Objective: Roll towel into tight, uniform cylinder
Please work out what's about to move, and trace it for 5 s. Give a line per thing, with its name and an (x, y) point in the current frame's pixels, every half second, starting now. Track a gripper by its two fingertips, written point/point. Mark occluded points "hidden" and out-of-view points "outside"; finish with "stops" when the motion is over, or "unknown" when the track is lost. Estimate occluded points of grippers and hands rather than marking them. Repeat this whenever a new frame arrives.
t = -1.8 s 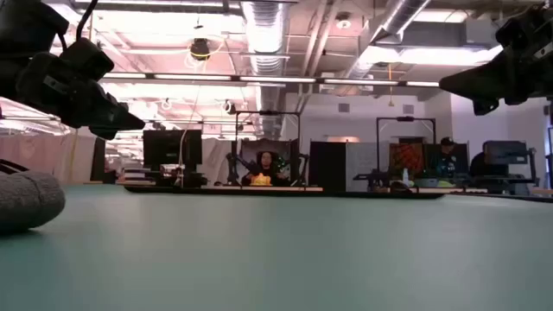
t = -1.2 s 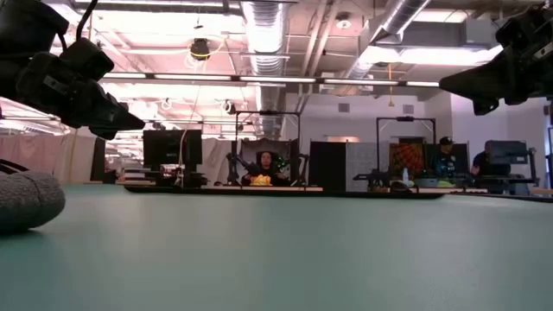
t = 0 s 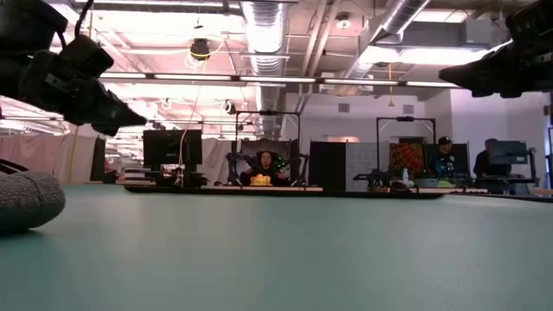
left gripper: (147, 121)/(145, 123) (152, 112)/(150, 114) (156, 102)/(155, 105) (153, 62)/(151, 65) (145, 0)/(142, 4) (116, 34)/(115, 35) (87, 68)/(88, 67) (50, 110)/(54, 105) (0, 168)/(3, 159) (0, 170)/(0, 162) (0, 194)/(0, 185)
right gripper: (439, 73)/(440, 77) (439, 63)/(440, 66) (439, 52)/(440, 55) (430, 38)/(435, 33) (415, 22)/(427, 4) (306, 28)/(316, 16) (197, 35)/(205, 27) (111, 41)/(117, 36) outside outside outside

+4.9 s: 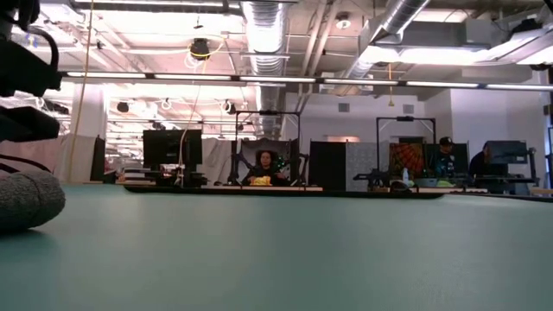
gray textured towel: (19, 202) (23, 203) (27, 205) (46, 204) (86, 199) (126, 194) (144, 196) (145, 202) (156, 200) (155, 201) (153, 205)
left gripper: (0, 194)/(0, 186) (0, 190)/(1, 183) (0, 186)/(3, 181) (26, 174)/(29, 170) (89, 149)/(94, 146) (153, 125)/(159, 122) (177, 127)/(183, 123) (173, 145)/(180, 142) (194, 128)/(200, 125) (191, 130)/(198, 127) (186, 140)/(194, 136)
right gripper: outside outside outside (280, 34)/(287, 31) (255, 26)/(267, 28) (230, 19)/(246, 24) (204, 40)/(225, 53) (177, 79)/(205, 105) (179, 88)/(213, 112) (175, 93)/(212, 117) (174, 121)/(213, 142)

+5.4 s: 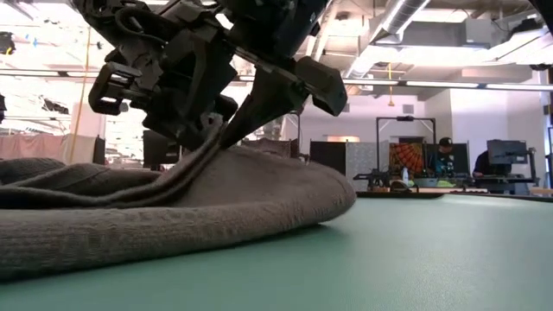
gray textured towel: (149, 212) (147, 217) (147, 218) (147, 218) (147, 218) (147, 218) (147, 217) (150, 215) (161, 210) stops
left gripper: (197, 152)/(207, 149) (130, 140)/(166, 150) (112, 120)/(139, 114) (126, 114)/(139, 96) (122, 116)/(134, 101) (124, 116)/(136, 100) (125, 113)/(134, 97) (127, 99)/(131, 78) (133, 145)/(140, 135) (136, 182)/(148, 166) (135, 187)/(145, 173)
right gripper: (186, 119)/(223, 146) (207, 131)/(239, 152) (225, 142)/(255, 162) (215, 153)/(245, 174) (198, 168)/(228, 190) (199, 186)/(227, 204) (195, 177)/(213, 196) (200, 171)/(207, 177) (206, 149)/(210, 153) (206, 144)/(209, 148) (204, 142)/(208, 147)

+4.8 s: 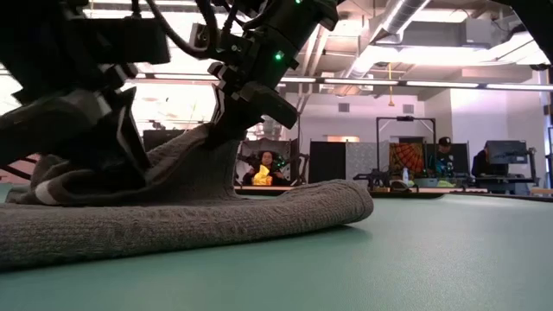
gray textured towel: (164, 209) (164, 209) (168, 207) (208, 189) (236, 176) (242, 173) (244, 172) (249, 167) (252, 147) (254, 127) (242, 116)
left gripper: (140, 187)/(151, 169) (128, 188)/(137, 178) (92, 150)/(103, 141) (123, 136)/(137, 121) (160, 140)/(169, 118) (192, 164)/(190, 136) (201, 172)/(199, 154) (213, 159)/(213, 152) (219, 98)/(221, 92) (225, 36)/(228, 33) (209, 6)/(212, 5)
right gripper: (206, 143)/(209, 148) (202, 141)/(206, 145) (208, 143)/(212, 148) (236, 100)/(240, 104) (253, 73)/(257, 76) (252, 68)/(256, 72) (250, 63)/(253, 66) (250, 54)/(253, 57) (264, 29)/(268, 31) (278, 5)/(282, 5) (297, 0)/(301, 0)

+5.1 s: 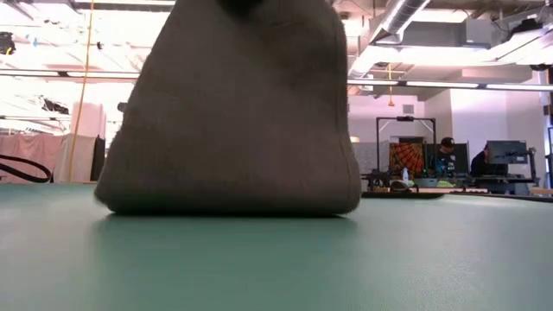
gray textured towel: (238, 114) (241, 101) (245, 87) (263, 95) (279, 122) (218, 141) (246, 130) (250, 138) (242, 146) (243, 132) (241, 124)
left gripper: (203, 0)/(206, 0) (216, 0)/(219, 0) (211, 0)/(214, 0) (199, 0)/(203, 0) (182, 1)/(186, 1) (173, 10)/(177, 8) (177, 3)/(182, 2) (182, 4)/(186, 4) (184, 37)/(189, 34) (183, 3)/(188, 0) outside
right gripper: (302, 0)/(307, 0) (285, 0)/(289, 0) outside outside outside (297, 16)/(302, 18) (313, 0)/(318, 0) (319, 2)/(325, 2) (320, 15)/(325, 16) (328, 0)/(334, 0) outside

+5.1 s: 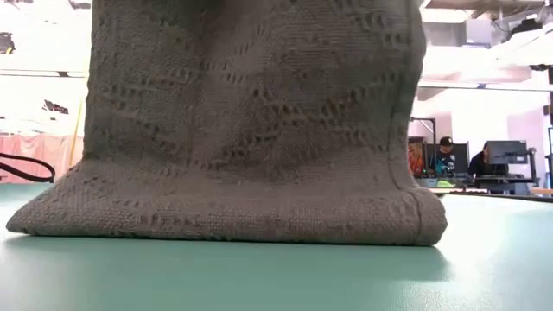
gray textured towel: (240, 123) (238, 123) (264, 143) (239, 155) (232, 167) (237, 180) (238, 193) (235, 202) (233, 208) stops
left gripper: outside outside outside (182, 26)/(189, 24) (186, 51)/(192, 49) (193, 92)/(198, 90) (196, 132)/(200, 130) (201, 147)/(205, 145) (195, 150)/(200, 149) (189, 129)/(196, 127) (197, 98)/(203, 95)
right gripper: outside outside outside (325, 36)/(331, 37) (327, 61)/(333, 62) (332, 101)/(337, 103) (327, 130)/(332, 132) (322, 146)/(327, 148) (317, 150)/(323, 152) (301, 123)/(307, 125) (279, 83)/(288, 86)

